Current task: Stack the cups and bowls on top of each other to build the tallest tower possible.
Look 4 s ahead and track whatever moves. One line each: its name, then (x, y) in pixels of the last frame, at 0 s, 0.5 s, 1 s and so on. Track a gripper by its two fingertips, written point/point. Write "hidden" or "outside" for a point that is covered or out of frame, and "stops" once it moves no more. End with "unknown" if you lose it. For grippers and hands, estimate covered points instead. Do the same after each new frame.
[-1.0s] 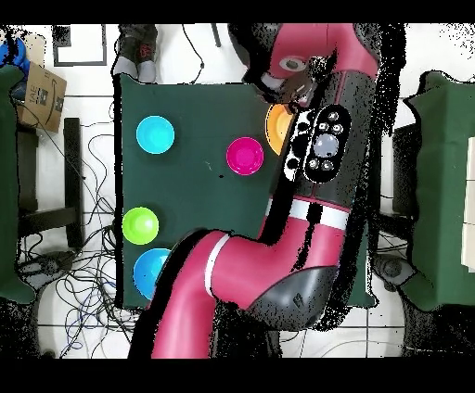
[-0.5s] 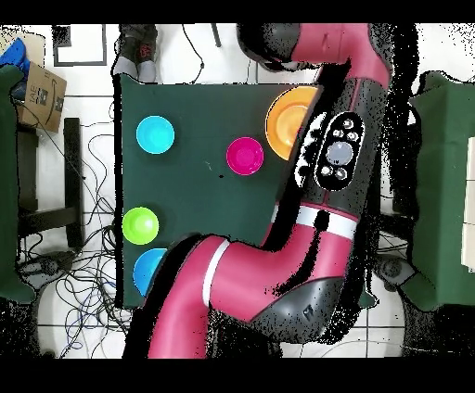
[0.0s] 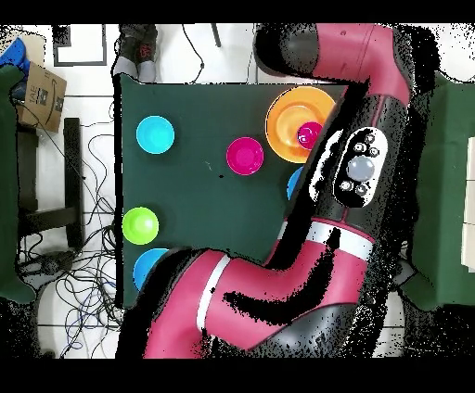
gripper: (328, 2)/(345, 10) (330, 20)/(346, 28) (296, 78)/(311, 87) (268, 94)/(283, 103) (254, 90)/(269, 99) (243, 92)/(256, 103) (241, 89)/(253, 101) (242, 86)/(253, 98) (236, 89)/(246, 101)

